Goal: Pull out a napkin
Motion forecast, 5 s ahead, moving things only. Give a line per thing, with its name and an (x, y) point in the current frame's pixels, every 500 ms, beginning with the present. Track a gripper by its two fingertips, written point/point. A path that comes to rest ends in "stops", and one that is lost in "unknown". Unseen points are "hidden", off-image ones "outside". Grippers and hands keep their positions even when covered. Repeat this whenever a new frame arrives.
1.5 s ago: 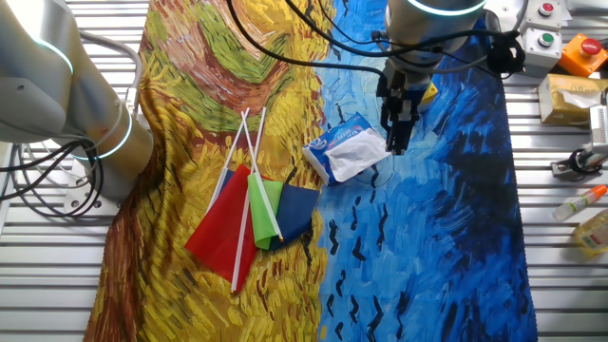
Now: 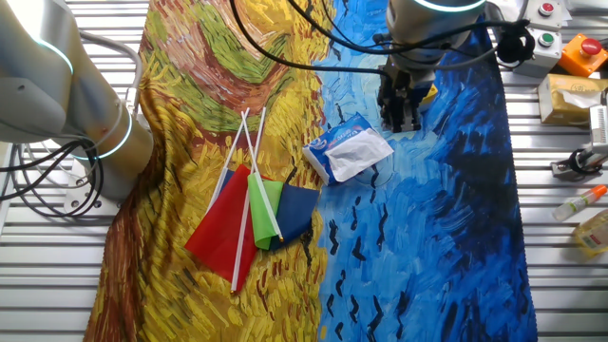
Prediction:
gripper: (387, 128)/(387, 128) (387, 128)/(387, 128) (388, 128)/(388, 128) (389, 127)/(389, 127) (395, 124)/(395, 124) (400, 118)/(400, 118) (403, 111)/(403, 111) (410, 97)/(410, 97) (412, 95)/(412, 95) (415, 86)/(415, 86) (413, 86)/(413, 86)

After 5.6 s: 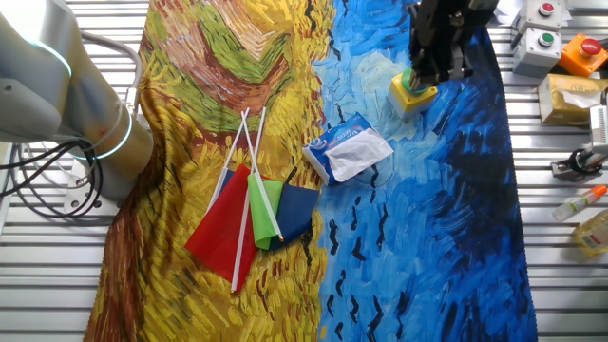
gripper: (414, 86)/(414, 86) (414, 86)/(414, 86) (413, 86)/(413, 86) (415, 86)/(415, 86) (412, 87)/(412, 87) (414, 86)/(414, 86) (411, 86)/(412, 87) (402, 88)/(406, 99) (398, 93)/(402, 104) (391, 109)/(395, 119) (383, 129)/(386, 138)

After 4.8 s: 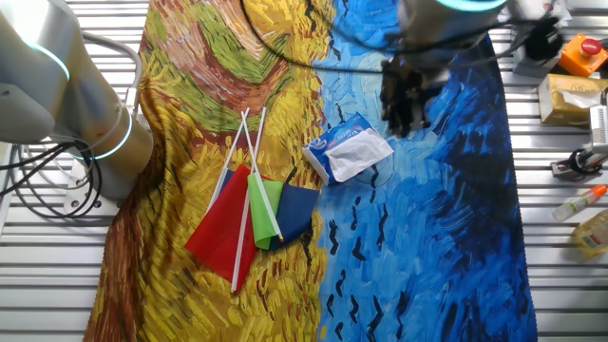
gripper: (386, 122)/(390, 132) (378, 132)/(381, 141) (374, 136)/(376, 145) (370, 136)/(372, 145) (369, 137)/(372, 146) (368, 137)/(370, 146) (369, 141)/(369, 141) stops

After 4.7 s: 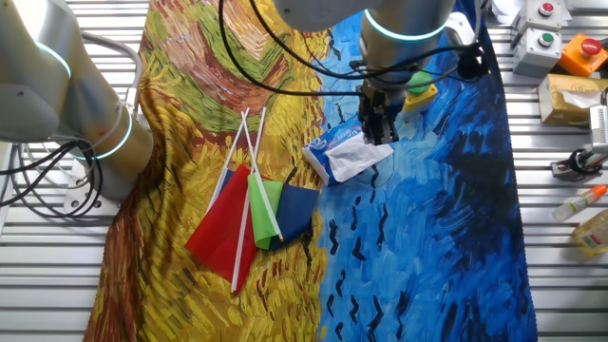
gripper: (369, 141)/(369, 141) (368, 141)/(368, 141) (369, 142)/(369, 142) (368, 140)/(369, 144) (366, 138)/(372, 156) (367, 143)/(373, 160) stops

